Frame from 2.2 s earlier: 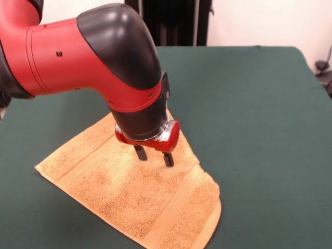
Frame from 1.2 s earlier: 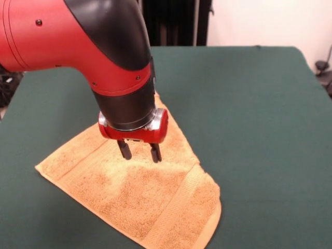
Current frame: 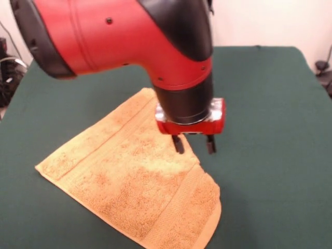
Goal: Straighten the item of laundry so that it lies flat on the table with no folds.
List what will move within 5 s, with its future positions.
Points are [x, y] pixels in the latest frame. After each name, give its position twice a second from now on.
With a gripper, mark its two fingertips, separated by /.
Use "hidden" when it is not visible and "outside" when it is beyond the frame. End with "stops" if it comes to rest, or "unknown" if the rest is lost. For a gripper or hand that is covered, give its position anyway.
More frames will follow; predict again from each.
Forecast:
orange towel: [138, 176] [138, 176] [138, 176] [138, 176] [139, 176] [142, 176] [144, 176] stops
gripper: [210, 153]/[187, 152] [229, 151]/[205, 151] [224, 161]/[200, 160] [206, 173]/[183, 170] [199, 179]/[176, 175] [215, 176]/[192, 173] [232, 168]/[209, 166] [230, 176]/[208, 173] [229, 179]/[207, 176] stops

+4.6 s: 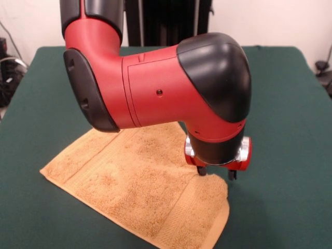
gripper: [229, 179]/[207, 176] [229, 179]/[207, 176] [229, 179]/[207, 176] [229, 179]/[207, 176] [229, 179]/[207, 176] [229, 179]/[207, 176] [210, 177]/[210, 177] [210, 177]/[210, 177] [211, 177]/[211, 177] [213, 175]/[213, 175] [230, 162]/[230, 162]

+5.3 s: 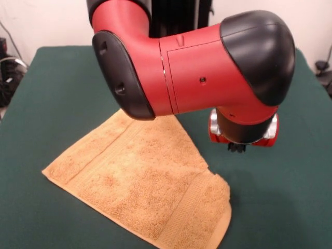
gripper: [237, 151]/[237, 151] [232, 154]/[232, 154] [211, 176]/[211, 176] [209, 179]/[209, 179] [210, 180]/[210, 180] [210, 181]/[210, 181] [210, 182]/[210, 182] [213, 182]/[211, 181] [230, 186]/[208, 181] stops

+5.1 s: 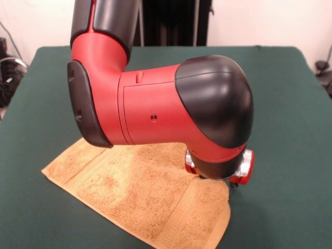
gripper: [230, 187]/[208, 181] [230, 187]/[208, 181] [230, 187]/[208, 181] [230, 187]/[208, 181] [230, 187]/[208, 181] [230, 187]/[208, 181] [230, 187]/[208, 181] [230, 187]/[208, 182] [209, 184]/[209, 184] stops

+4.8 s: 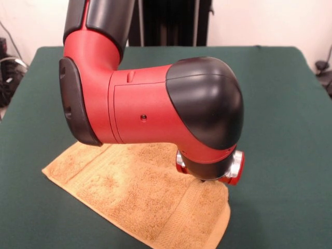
gripper: [210, 184]/[210, 184] [209, 184]/[209, 184] [209, 184]/[209, 184] [209, 184]/[209, 184] [210, 183]/[210, 183] [210, 183]/[210, 183] [211, 183]/[211, 183] [212, 183]/[212, 183] [212, 183]/[212, 183] [216, 183]/[216, 183] [242, 181]/[242, 181]

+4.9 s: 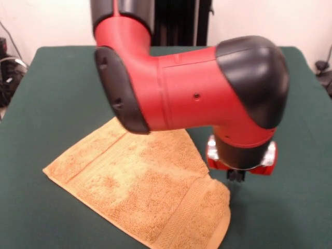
gripper: [239, 181]/[239, 181] [261, 179]/[261, 179] [259, 180]/[259, 180] [222, 183]/[222, 183] [190, 184]/[190, 184] [190, 183]/[190, 183] [210, 178]/[210, 178] [216, 174]/[216, 174] [213, 176]/[213, 176] [211, 176]/[211, 176] [222, 177]/[207, 177]

